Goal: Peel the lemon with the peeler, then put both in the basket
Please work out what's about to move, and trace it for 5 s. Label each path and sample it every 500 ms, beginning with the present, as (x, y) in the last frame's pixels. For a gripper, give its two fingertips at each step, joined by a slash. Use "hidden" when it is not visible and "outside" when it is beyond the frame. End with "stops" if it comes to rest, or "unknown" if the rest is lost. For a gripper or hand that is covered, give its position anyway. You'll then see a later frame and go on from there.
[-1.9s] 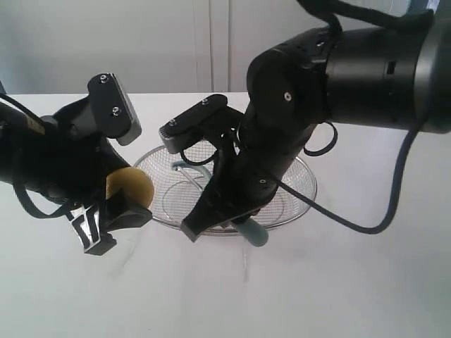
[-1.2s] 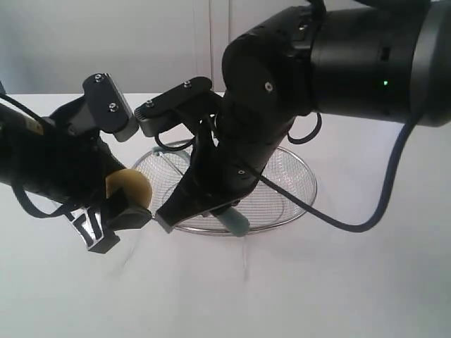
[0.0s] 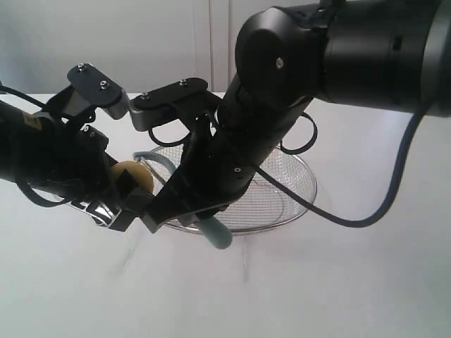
teal peeler: (183, 199) (181, 192) (187, 173) (199, 179) (196, 185) (189, 184) (190, 169) (199, 159) (196, 190) (186, 197) (183, 183)
robot's right gripper: (178, 221)/(195, 209) (175, 214)/(192, 202) (182, 191)/(200, 178) (193, 187)/(209, 174) (193, 204)/(209, 192) (178, 209)/(195, 198) (185, 185)/(203, 174) (198, 174)/(216, 161) (192, 209)/(209, 197) (179, 219)/(196, 208) (177, 204)/(194, 192)

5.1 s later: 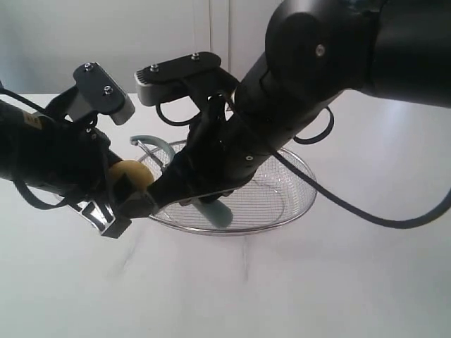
teal peeler: (182, 180) (187, 151) (197, 146) (203, 168) (184, 197) (184, 198) (183, 180) (193, 155) (221, 124) (252, 85) (239, 123)
robot's right gripper: (177, 200)/(194, 189) (181, 171)/(200, 160) (194, 167)/(212, 155) (205, 190)/(222, 178) (179, 217)/(196, 203) (179, 218)/(196, 205) (177, 195)/(194, 181) (166, 162)/(185, 149) (249, 105)/(268, 92) (261, 79)/(280, 70) (229, 130)/(244, 122)

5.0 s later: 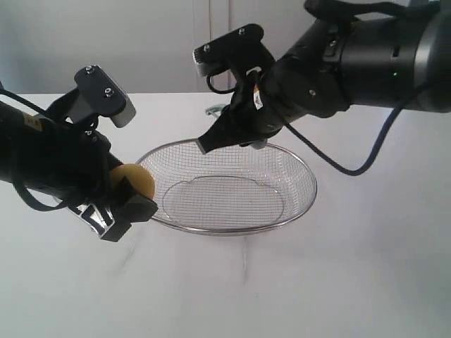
yellow lemon: (132, 184) (132, 184) (132, 184) (132, 184) (132, 184) (133, 184) (142, 170) (155, 147) (168, 125) hidden hidden
teal peeler: (237, 127) (243, 155) (249, 166) (254, 183) (254, 190) (241, 194) (235, 196) stops
robot's left gripper: (126, 180)/(156, 212) (126, 180)/(156, 212) (126, 180)/(156, 212) (126, 180)/(157, 212) (127, 180)/(157, 212) (127, 181)/(158, 212) (128, 181)/(159, 212) (128, 181)/(159, 212) (144, 125)/(180, 150) (155, 130)/(187, 146) (162, 164)/(192, 178)
robot's right gripper: (230, 133)/(245, 125) (240, 162)/(254, 154) (241, 175)/(255, 167) (248, 191)/(261, 184) (247, 200)/(260, 192) (243, 195)/(265, 182) (303, 74)/(335, 62) (424, 104)/(430, 102) outside outside outside

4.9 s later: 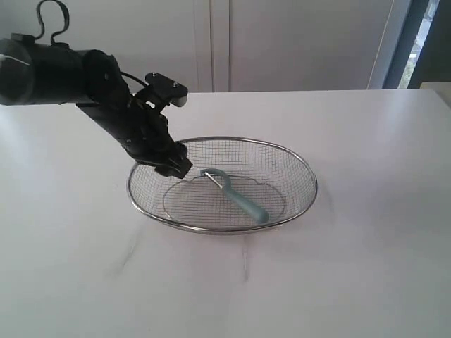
yellow lemon: hidden (171, 176) (171, 176) (169, 192) stops
robot's left gripper: (159, 157)/(190, 172) (165, 176)/(195, 189) (165, 176)/(195, 189) (161, 174)/(199, 190) (158, 121)/(195, 137) (134, 100)/(137, 101) (39, 111)/(42, 113) outside outside outside outside

